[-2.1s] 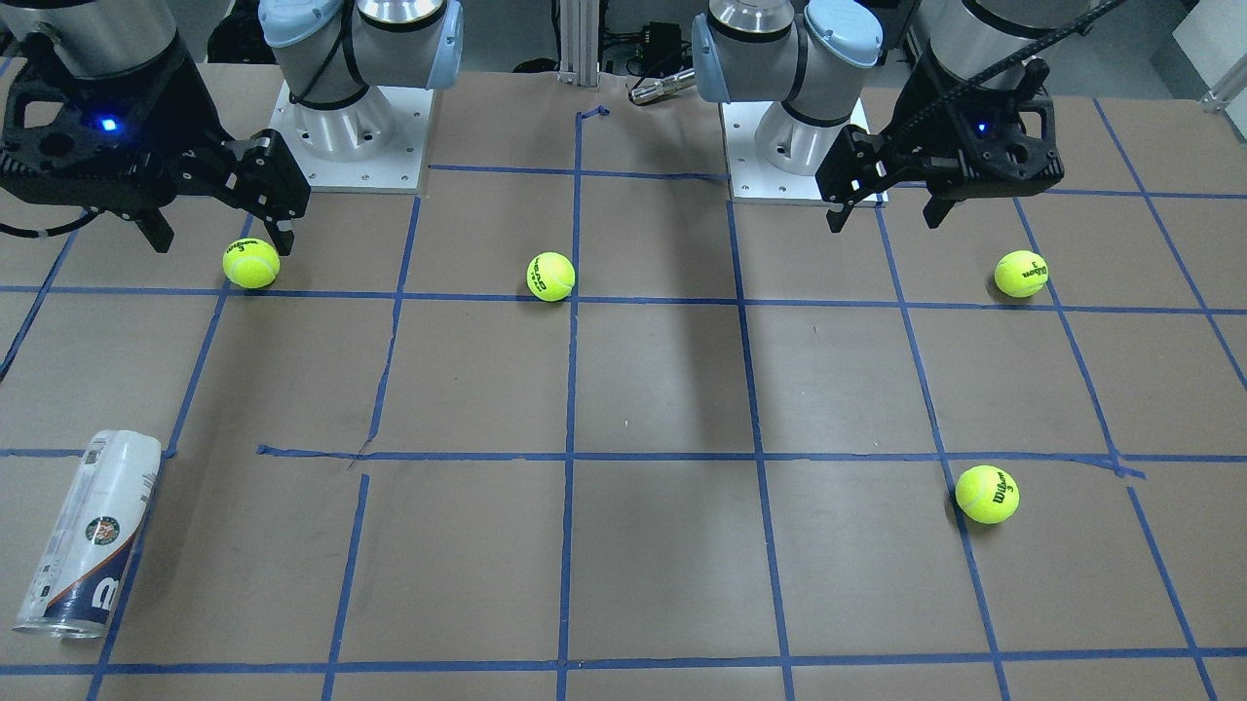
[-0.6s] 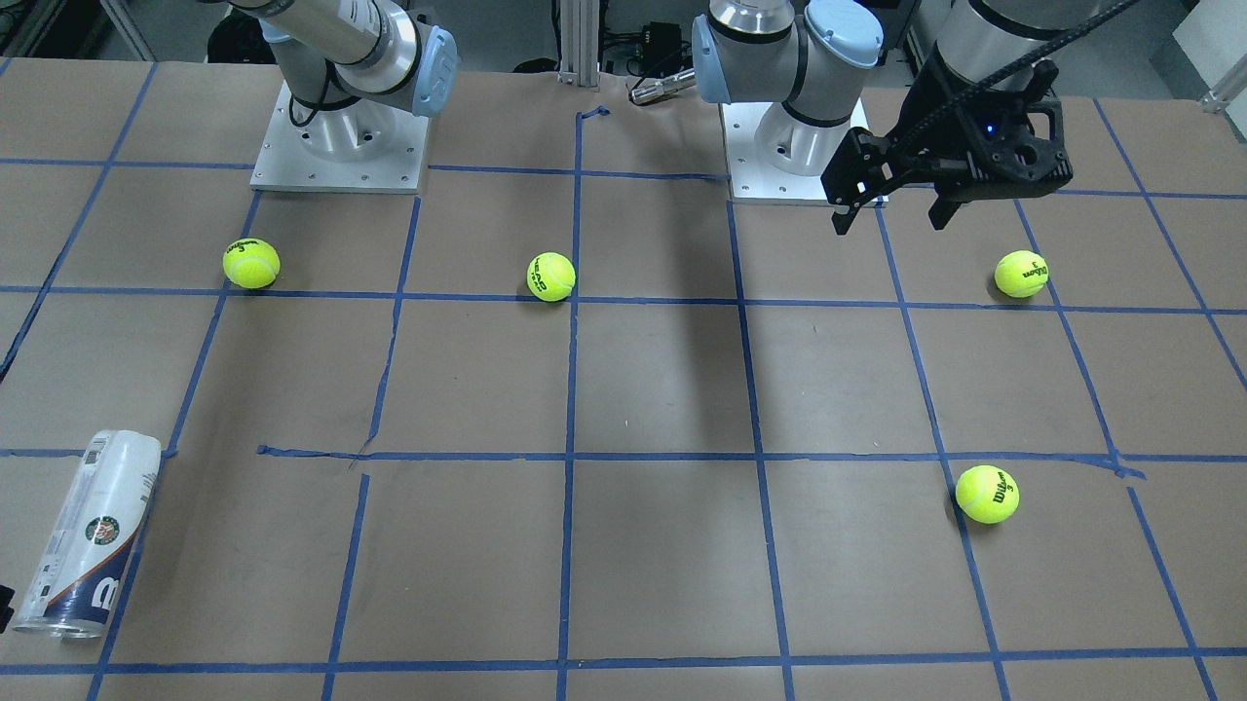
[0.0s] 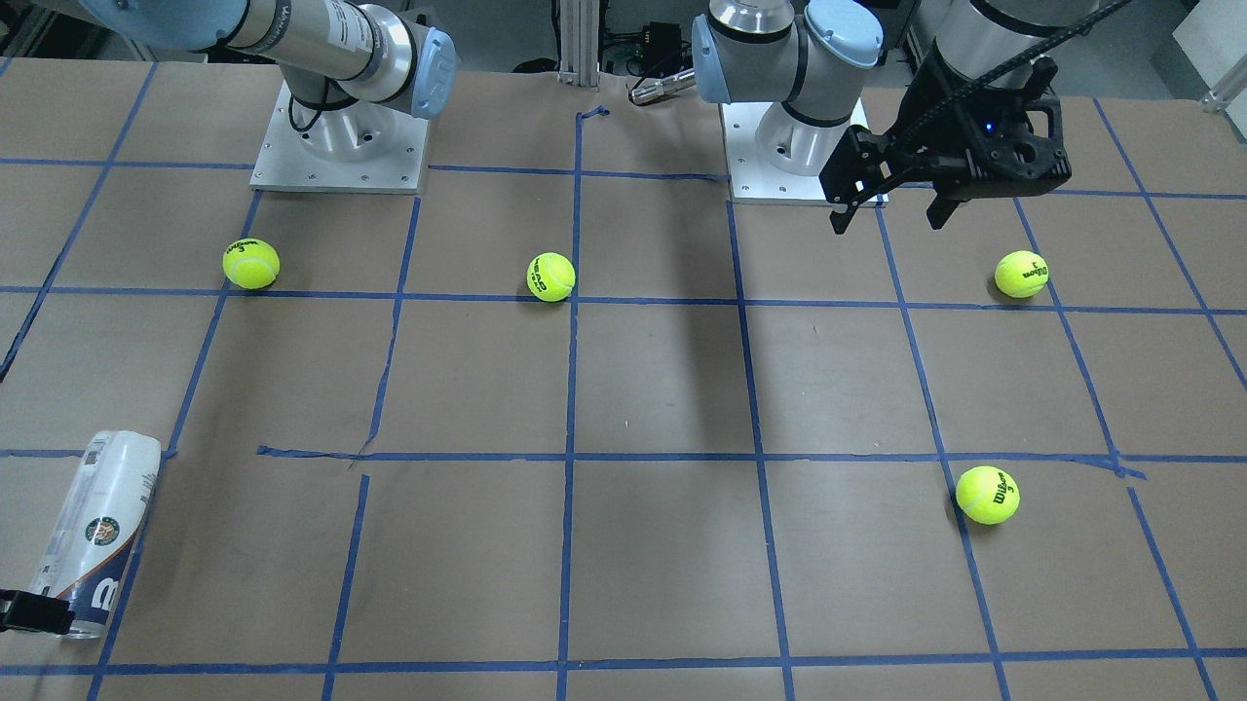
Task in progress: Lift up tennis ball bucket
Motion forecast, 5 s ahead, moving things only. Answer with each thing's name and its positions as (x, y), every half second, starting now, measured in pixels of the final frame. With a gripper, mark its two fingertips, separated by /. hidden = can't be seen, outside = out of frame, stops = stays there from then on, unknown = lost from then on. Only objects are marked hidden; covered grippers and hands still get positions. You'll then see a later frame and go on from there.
clear tennis ball can with white label: (92, 534) (92, 534) (90, 534) (109, 530) (201, 512) (311, 502) (468, 507) (583, 512) (622, 518) (645, 522) (645, 522)
robot's left gripper: (926, 223)/(838, 228) (925, 224)/(837, 229) (925, 224)/(838, 229) (923, 225)/(835, 229) (923, 226)/(835, 230) (924, 226)/(836, 231) (942, 228)/(853, 233) (970, 229)/(880, 232) (976, 231)/(887, 235) (984, 248)/(894, 253) (981, 305)/(892, 309)
robot's right gripper: (67, 622)/outside (98, 616)/(18, 611) (110, 626)/(34, 622) (103, 627)/(35, 627) (150, 619)/(72, 630) (408, 551)/(342, 595) (625, 503)/(602, 564) (701, 475)/(693, 534) (723, 473)/(721, 543) (721, 462)/(713, 536) (582, 452)/(537, 532)

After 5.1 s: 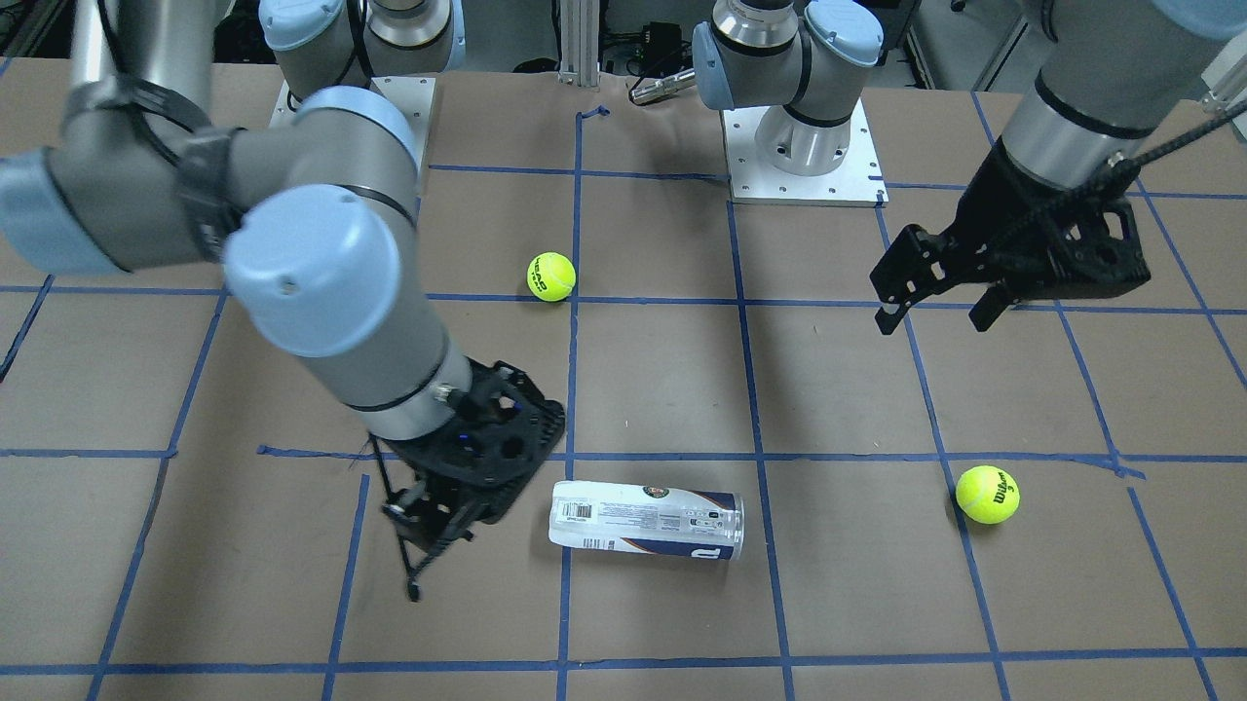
clear tennis ball can with white label: (645, 522) (645, 522) (645, 522) (645, 522) (644, 522) (643, 522) (689, 541) (750, 566) (751, 561) (738, 550) (725, 539)
robot's left gripper: (968, 328)/(882, 331) (888, 460)/(817, 458) (808, 547)/(750, 543) (743, 550)/(698, 545) (726, 535)/(686, 533) (704, 535)/(693, 538) (736, 565)/(732, 567) (765, 571)/(759, 572) (722, 546)/(716, 546) (689, 537)/(683, 537) (691, 528)/(650, 526)
robot's right gripper: (529, 443)/(471, 523) (395, 279)/(295, 339) (354, 223)/(239, 252) (325, 217)/(211, 215) (303, 235)/(195, 229) (332, 244)/(234, 243) (332, 256)/(233, 255) (327, 253)/(226, 253) (328, 254)/(227, 254) (310, 246)/(206, 243) (324, 243)/(221, 241)

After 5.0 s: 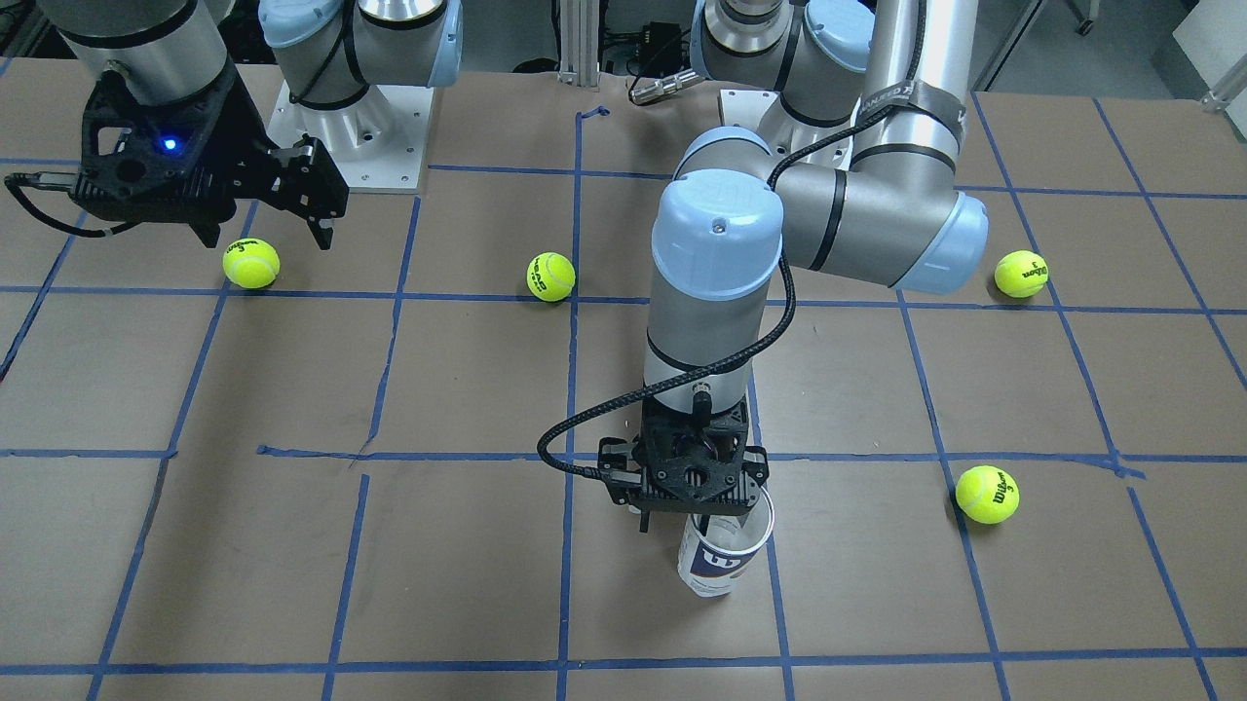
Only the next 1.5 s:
robot's left gripper: (690, 529)/(653, 527) (730, 481)/(631, 474) (879, 391)/(775, 396) (926, 303)/(826, 307)
robot's right gripper: (323, 243)/(220, 241) (335, 238)/(230, 238) (318, 240)/(210, 238) (310, 228)/(196, 227)

